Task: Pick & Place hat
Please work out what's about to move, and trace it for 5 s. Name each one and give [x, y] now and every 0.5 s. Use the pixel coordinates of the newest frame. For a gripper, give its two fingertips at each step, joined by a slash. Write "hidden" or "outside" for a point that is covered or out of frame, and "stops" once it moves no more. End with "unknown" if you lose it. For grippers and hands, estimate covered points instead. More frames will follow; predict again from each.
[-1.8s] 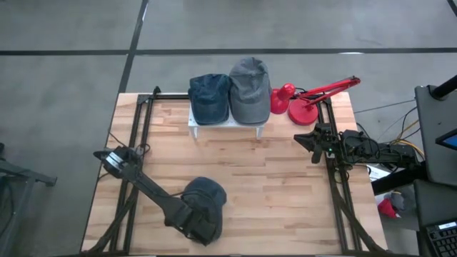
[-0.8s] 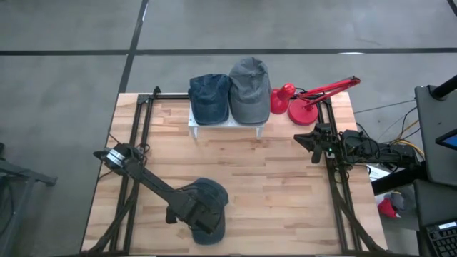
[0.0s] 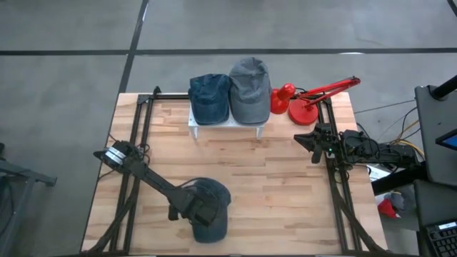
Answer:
dark blue baseball cap: [209, 210] [211, 208] [216, 201] [212, 158] [207, 115] [200, 82] [201, 71] [208, 71] [209, 82] [211, 87] [210, 88]
robot's left gripper: [197, 212]/[206, 211] [202, 209]/[202, 209] [211, 190]/[211, 190] [207, 154]/[207, 154] [189, 112]/[189, 112] [179, 79]/[179, 79] [189, 69]/[189, 69] [192, 70]/[192, 70] [195, 79]/[195, 79] [198, 87]/[198, 86] [197, 89]/[198, 85]

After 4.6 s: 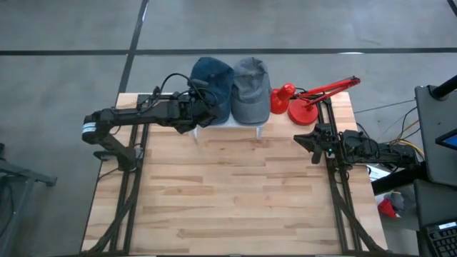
robot's left gripper: [199, 88]/[199, 87] [195, 88]/[196, 84] [189, 84]/[191, 79] [185, 79]/[188, 74] [188, 69]/[192, 65] [194, 56]/[200, 55] [196, 66]/[202, 66] [194, 59]/[200, 59] [195, 64]/[201, 66] [214, 110]/[218, 114] [215, 131]/[217, 137]

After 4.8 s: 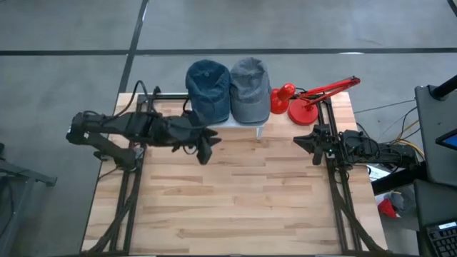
robot's left gripper: [216, 129]/[220, 134] [202, 133]/[203, 140] [189, 143]/[188, 149] [185, 150]/[184, 155] [178, 150]/[176, 156] stops

